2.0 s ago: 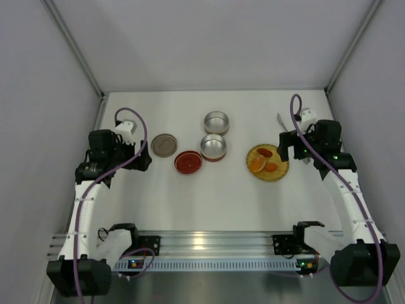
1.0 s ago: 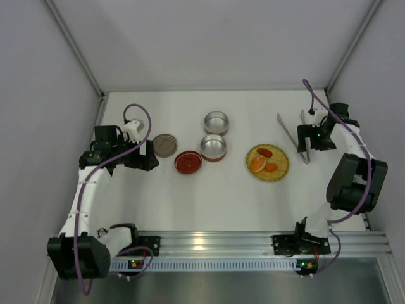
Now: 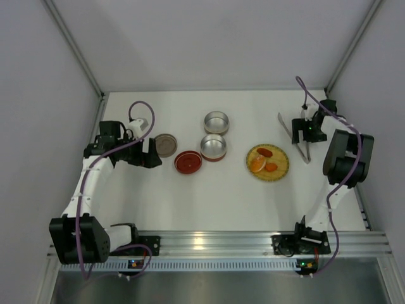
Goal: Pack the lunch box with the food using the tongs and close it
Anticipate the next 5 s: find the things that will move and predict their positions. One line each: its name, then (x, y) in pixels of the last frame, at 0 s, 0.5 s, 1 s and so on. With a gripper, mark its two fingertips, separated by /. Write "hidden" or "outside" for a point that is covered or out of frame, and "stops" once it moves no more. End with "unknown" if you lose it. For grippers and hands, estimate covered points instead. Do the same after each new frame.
metal tongs: (299, 137) (300, 136) (302, 135) (302, 137) (304, 148) (297, 164) (285, 170) (280, 167) (278, 167) (278, 167) (278, 158)
orange wedge: (258, 163) (258, 163) (258, 163) (258, 163) (258, 163) (258, 163) (257, 163) (257, 163) (257, 164) (258, 164) (254, 152)
robot's right gripper: (292, 143)/(310, 142) (290, 139)/(307, 137) (293, 142)/(303, 141) (297, 140)/(307, 137) (299, 154)/(309, 147) (293, 170)/(304, 162) (279, 176)/(291, 169) (275, 172)/(288, 166) (272, 173)/(285, 167) (275, 172)/(282, 169) (277, 163)/(283, 161)

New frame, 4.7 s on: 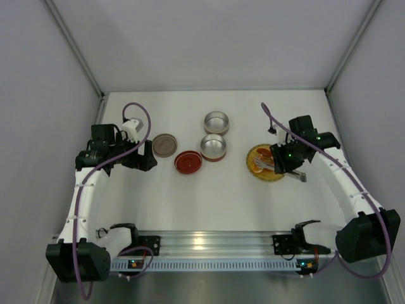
metal tongs: (279, 168) (276, 148) (256, 142) (242, 139) (238, 142) (238, 146) (237, 142) (236, 135) (269, 147) (295, 168) (295, 172)
orange wedge: (258, 164) (251, 142) (230, 139) (217, 139) (214, 143) (214, 145) stops
robot's right gripper: (276, 172)/(283, 169) (274, 155)/(279, 152) (253, 145)/(257, 142) (239, 145)/(243, 142) (235, 145)/(239, 142) (236, 151)/(240, 147) (233, 154)/(241, 147) (231, 142)/(239, 135) (280, 148)/(290, 143) (291, 173)/(299, 167) (291, 178)/(298, 172)

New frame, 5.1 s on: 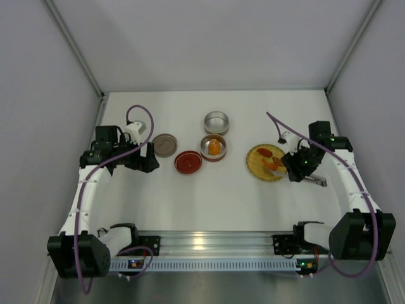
metal tongs: (295, 173) (293, 170) (292, 160) (279, 146) (257, 127) (242, 123) (236, 121) (254, 120) (277, 142) (289, 155) (289, 156)
orange chicken drumstick: (270, 165) (270, 165) (266, 152) (252, 139) (233, 123) (222, 119) (218, 123) (218, 126) stops
robot's right gripper: (291, 179)/(299, 172) (290, 176)/(298, 170) (289, 165)/(294, 160) (276, 151)/(281, 147) (247, 126)/(252, 122) (236, 124)/(241, 120) (230, 129)/(239, 122) (248, 123)/(257, 115) (279, 161)/(286, 155) (286, 161)/(293, 155) (286, 161)/(292, 156)

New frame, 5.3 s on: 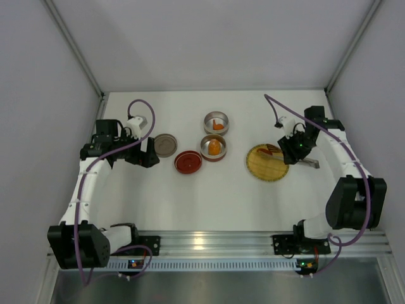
metal tongs: (289, 157) (290, 157) (291, 155) (290, 155) (289, 156) (288, 159) (287, 157) (285, 156) (285, 156) (284, 151) (280, 138)
reddish-brown meat piece: (265, 152) (264, 153) (263, 154) (263, 153) (264, 151) (264, 151) (264, 151) (263, 151) (263, 152) (261, 147) (254, 133)
robot's right gripper: (286, 163)/(292, 157) (287, 165)/(292, 161) (287, 158)/(290, 155) (285, 160)/(291, 154) (284, 161)/(291, 155) (284, 164)/(291, 159) (284, 162)/(291, 157) (281, 161)/(286, 156) (282, 160)/(286, 156) (283, 157)/(286, 154) (277, 141)/(281, 138)

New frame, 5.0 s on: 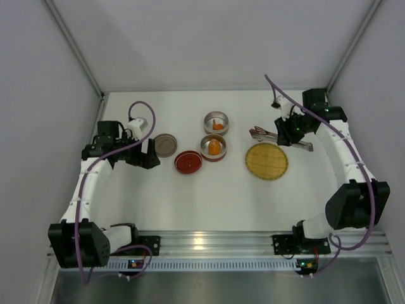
metal tongs: (282, 139) (253, 119) (241, 119) (247, 117) (278, 120) (305, 145) (304, 151) (304, 157) stops
reddish-brown meat piece: (256, 134) (230, 116) (221, 119) (220, 122) stops
robot's left gripper: (142, 157)/(160, 162) (143, 157)/(160, 163) (144, 157)/(161, 162) (144, 157)/(161, 162) (145, 156)/(162, 161) (145, 156)/(162, 161) (140, 155)/(158, 161) (149, 150)/(161, 169) (179, 165)/(181, 182) (186, 164)/(187, 178) (185, 169)/(185, 175)
robot's right gripper: (278, 143)/(282, 140) (247, 118)/(251, 116) (239, 123)/(242, 121) (236, 123)/(242, 118) (294, 121)/(301, 119) (300, 152)/(307, 151) (295, 160)/(313, 158) (295, 140)/(312, 136) (285, 143)/(301, 139) (283, 144)/(299, 141) (281, 146)/(296, 143)

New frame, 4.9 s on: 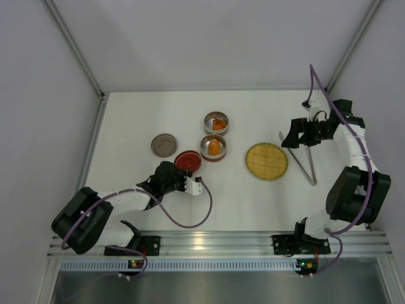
round red lid: (188, 161) (185, 153) (181, 126) (176, 98) (178, 102) (179, 104) (179, 106) (191, 102) (206, 97) (220, 123) (216, 141)
robot's left gripper: (185, 170)/(185, 176) (183, 166)/(183, 169) (177, 135)/(179, 139) (172, 111)/(175, 115) (174, 117)/(177, 121) (175, 119)/(177, 123) (175, 119)/(178, 124) (168, 114)/(179, 130) (127, 112)/(153, 127) (125, 130)/(147, 133) (134, 144)/(154, 145)
robot's right gripper: (282, 145)/(297, 142) (272, 143)/(285, 141) (253, 136)/(262, 133) (220, 124)/(221, 118) (193, 115)/(192, 109) (184, 116)/(181, 109) (183, 112)/(180, 108) (183, 116)/(183, 116) (211, 101)/(211, 101) (227, 133)/(227, 133) (221, 144)/(221, 143)

